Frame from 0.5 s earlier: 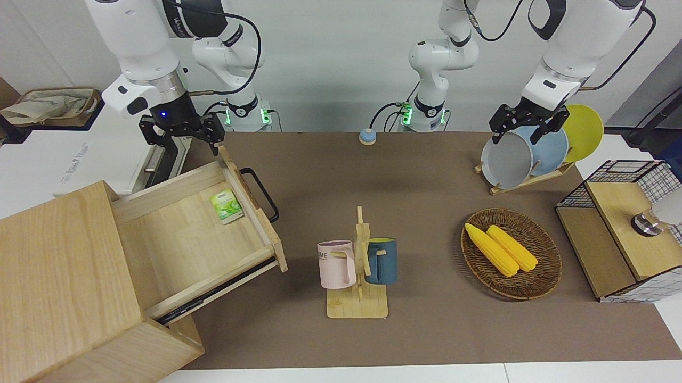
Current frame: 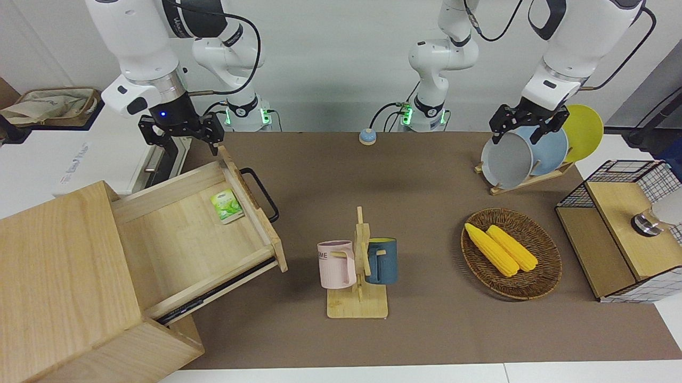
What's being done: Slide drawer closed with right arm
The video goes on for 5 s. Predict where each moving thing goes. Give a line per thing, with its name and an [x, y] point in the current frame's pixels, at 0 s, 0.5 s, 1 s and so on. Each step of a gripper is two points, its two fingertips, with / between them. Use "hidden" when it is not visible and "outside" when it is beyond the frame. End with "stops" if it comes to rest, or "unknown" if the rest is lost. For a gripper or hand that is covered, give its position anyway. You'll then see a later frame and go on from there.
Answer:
wooden drawer with black handle: [193, 235] [193, 235] [193, 235] [193, 235] [193, 235] [193, 235] [193, 235] [191, 236] [179, 242] [168, 248] [148, 257]
small green packet: [226, 205] [226, 205] [226, 205] [226, 205] [226, 205] [226, 205] [226, 205] [224, 206] [212, 212] [201, 217] [180, 226]
robot's right gripper: [174, 155]/[214, 153] [184, 157]/[207, 156] [196, 157]/[196, 157] [210, 150]/[210, 150] [258, 141]/[258, 141] [290, 148]/[291, 148] [294, 172]/[294, 172] [285, 191]/[286, 191] [274, 205]/[275, 205] [258, 212]/[258, 212] [236, 223]/[237, 223]

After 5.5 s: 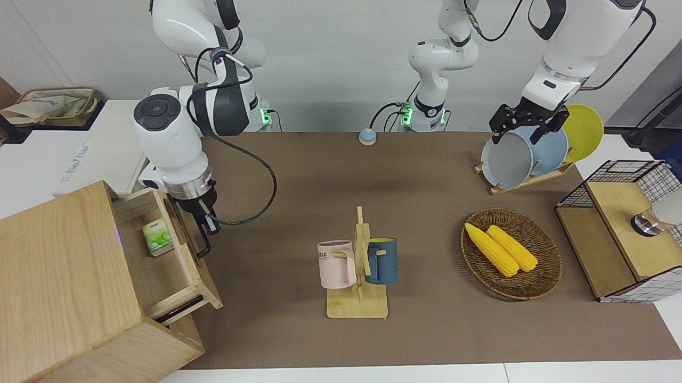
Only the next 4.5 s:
wooden drawer with black handle: [127, 268] [97, 283] [83, 291] stops
robot's right gripper: [215, 231]/[215, 231] [184, 237]/[184, 238] [169, 242]/[169, 242] [169, 242]/[170, 242] [190, 242]/[190, 242] [241, 215]/[242, 215] [251, 168]/[252, 168] [239, 146]/[239, 146] [225, 150]/[241, 149] [209, 146]/[247, 145]

